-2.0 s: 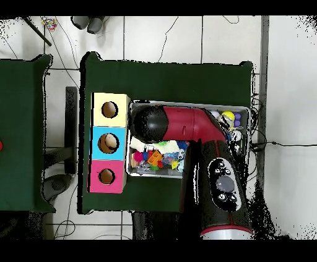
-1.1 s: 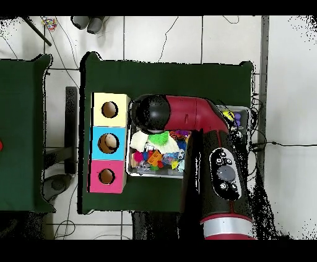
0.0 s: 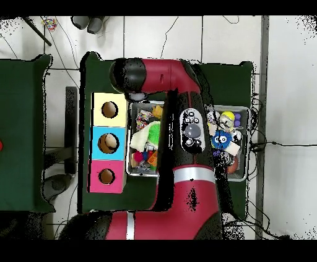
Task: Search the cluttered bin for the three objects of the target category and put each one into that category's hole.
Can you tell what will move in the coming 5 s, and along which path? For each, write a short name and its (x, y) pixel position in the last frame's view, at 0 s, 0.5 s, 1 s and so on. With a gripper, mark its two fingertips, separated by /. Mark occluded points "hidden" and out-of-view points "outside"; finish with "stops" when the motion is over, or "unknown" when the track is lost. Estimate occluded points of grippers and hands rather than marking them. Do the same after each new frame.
gripper: (138, 88)/(149, 87) (133, 75)/(143, 74) (140, 72)/(150, 71) (142, 65)/(153, 65) (138, 58)/(149, 57) (138, 68)/(148, 67) (141, 90)/(151, 90) (140, 106)/(150, 105) (147, 115)/(158, 114) (154, 117)/(164, 117) (152, 121)/(162, 120)

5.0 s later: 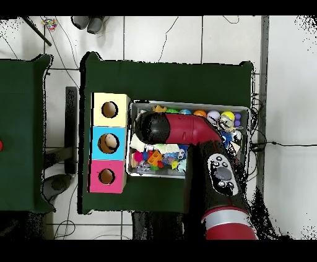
gripper: (152, 121)/(162, 120) (149, 119)/(159, 118) (154, 109)/(164, 109) (159, 104)/(170, 103) (156, 95)/(167, 95) (136, 87)/(147, 86) (133, 86)/(143, 85) (147, 95)/(156, 95) (143, 98)/(153, 97) (133, 96)/(143, 95) (143, 92)/(152, 92)

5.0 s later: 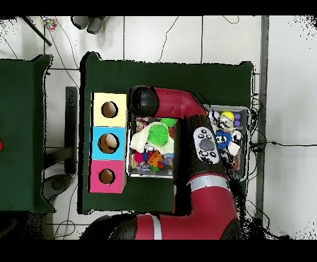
gripper: (142, 93)/(151, 92) (151, 91)/(161, 92) (153, 90)/(163, 91) (152, 90)/(162, 91) (153, 95)/(163, 95) (156, 99)/(166, 99) (155, 100)/(164, 101) (156, 101)/(166, 101) (161, 108)/(170, 108) (160, 111)/(169, 111) (152, 113)/(161, 112)

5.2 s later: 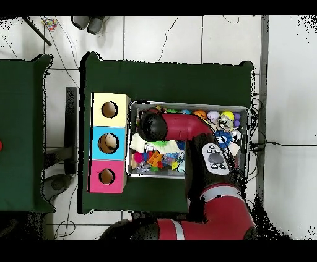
gripper: (150, 113)/(160, 112) (157, 112)/(167, 112) (163, 113)/(173, 113) (158, 117)/(167, 116) (153, 133)/(162, 132) (157, 137)/(166, 137) (153, 134)/(162, 133) (148, 125)/(157, 124) (152, 116)/(161, 116) stops

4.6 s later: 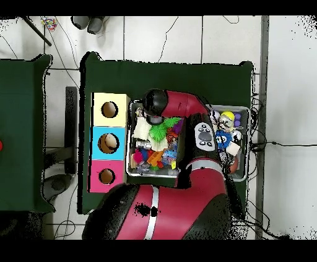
gripper: (153, 116)/(162, 116) (153, 116)/(162, 116) (153, 116)/(161, 116) (152, 116)/(161, 116) (153, 116)/(161, 116) (153, 113)/(162, 113) (150, 102)/(160, 102) (149, 92)/(159, 91) (150, 91)/(160, 91) (157, 90)/(167, 90) (157, 93)/(166, 93)

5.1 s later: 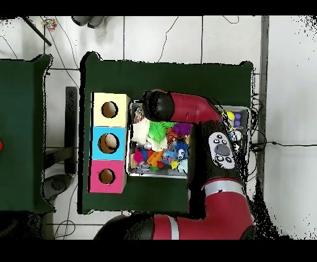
gripper: (155, 96)/(165, 96) (146, 100)/(156, 99) (146, 100)/(156, 99) (151, 101)/(161, 101) (150, 104)/(160, 104) (148, 112)/(157, 112) (148, 119)/(157, 119) (154, 119)/(163, 119) (156, 118)/(165, 118) (151, 115)/(160, 115) (145, 113)/(154, 113)

